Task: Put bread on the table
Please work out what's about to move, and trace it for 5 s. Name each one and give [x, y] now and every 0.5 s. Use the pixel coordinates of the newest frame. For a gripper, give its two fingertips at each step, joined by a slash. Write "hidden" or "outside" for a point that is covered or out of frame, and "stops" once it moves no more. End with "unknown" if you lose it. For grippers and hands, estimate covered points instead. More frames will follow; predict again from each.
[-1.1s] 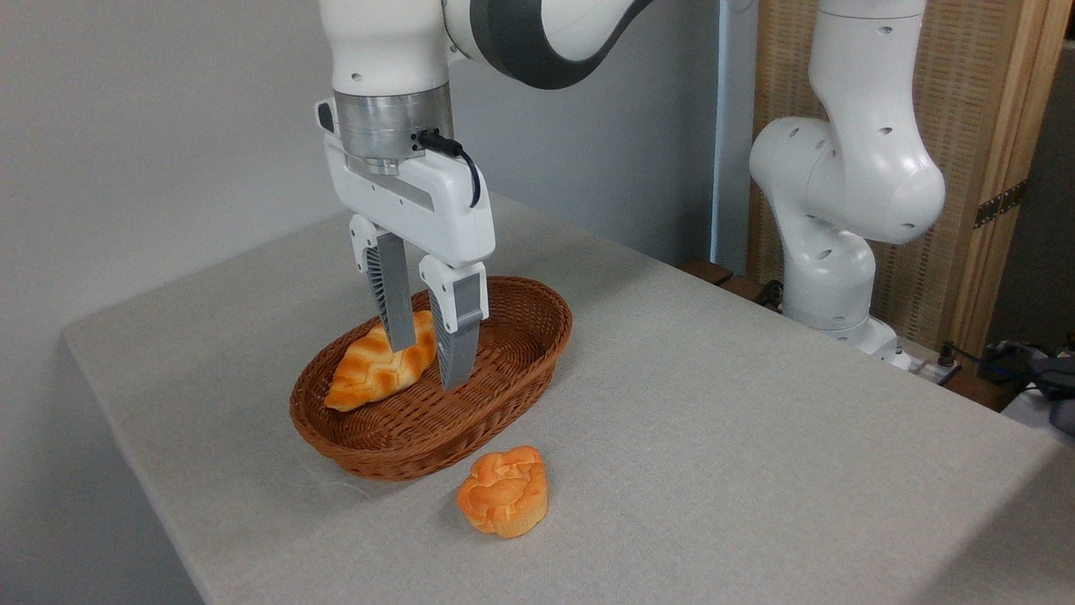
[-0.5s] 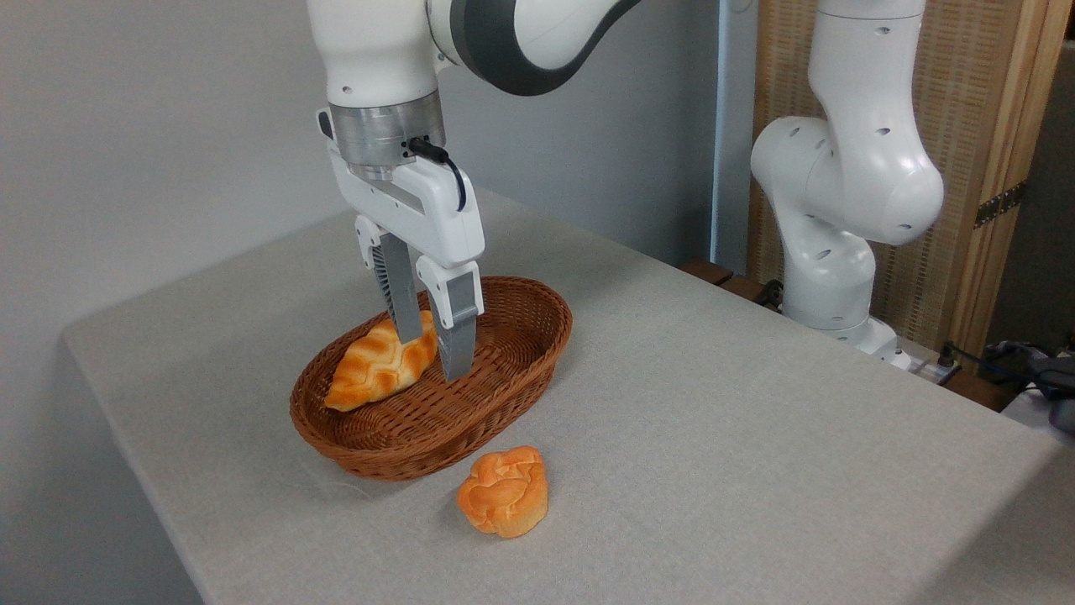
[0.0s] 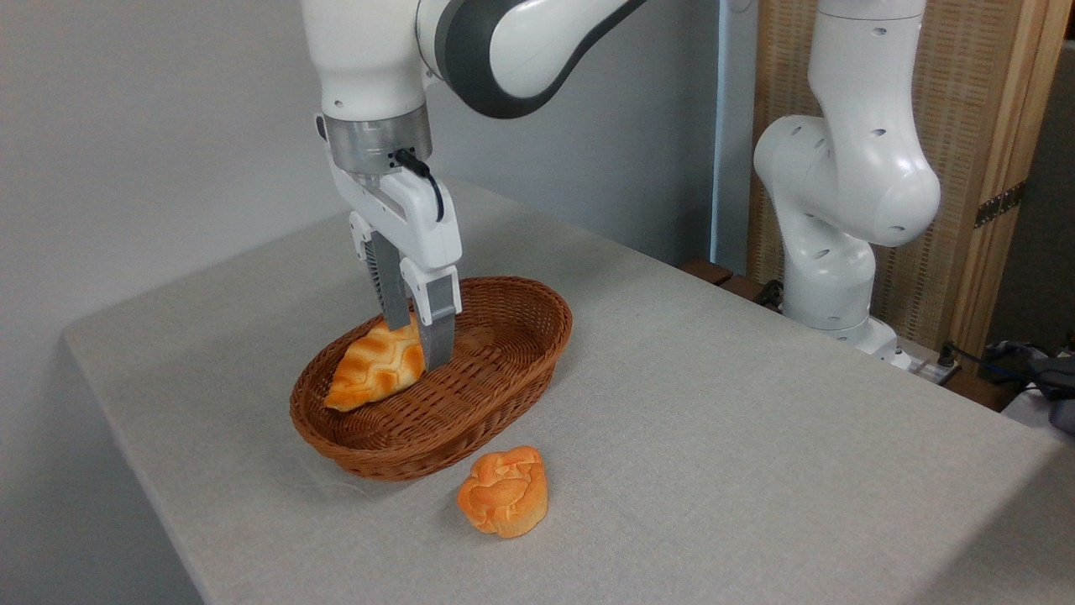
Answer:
robot gripper: [396, 328]/[437, 368] [375, 334]/[418, 375] [366, 328]/[413, 368] [370, 331]/[415, 370] [372, 334]/[417, 374] [375, 338]/[420, 378] [378, 344]/[421, 384] [382, 349]/[419, 384] [386, 354]/[416, 381] [387, 355]/[414, 379] [389, 359]/[408, 375]

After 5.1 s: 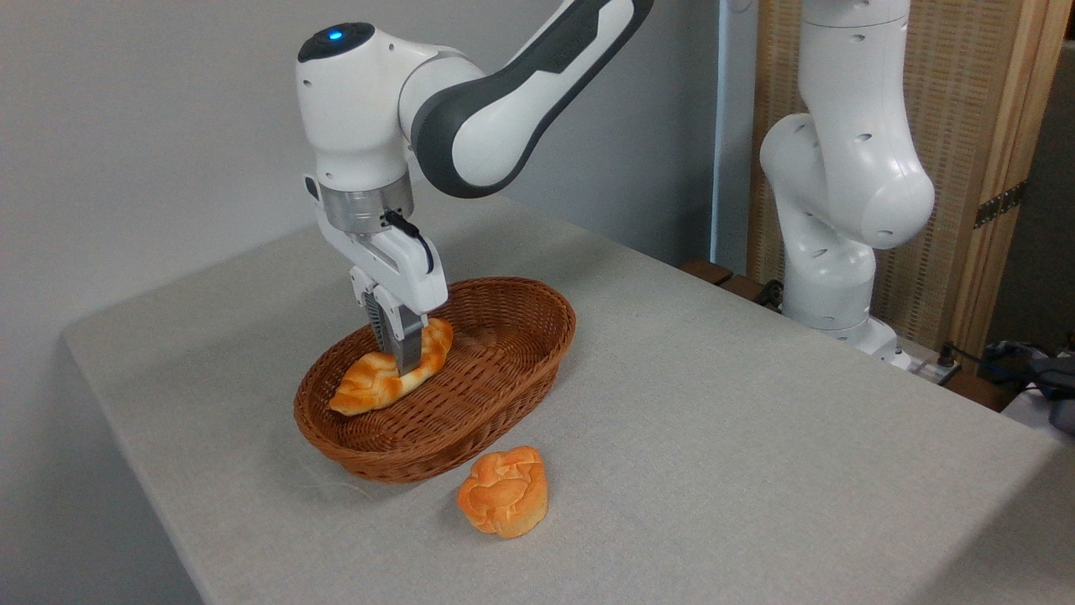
long braided bread loaf: [391, 368] [388, 369] [381, 366] [382, 364] [420, 384] [492, 423] [517, 446] [541, 469] [550, 498] [546, 522] [553, 524]
robot gripper: [390, 360]/[406, 375] [385, 356]/[401, 371] [376, 351]/[391, 364] [376, 346]/[392, 360] [415, 363]/[433, 379] [484, 402]/[504, 418] [511, 422]/[534, 441] [538, 442]/[563, 464] [547, 447]/[587, 482] [526, 429]/[587, 482] [476, 390]/[532, 440]

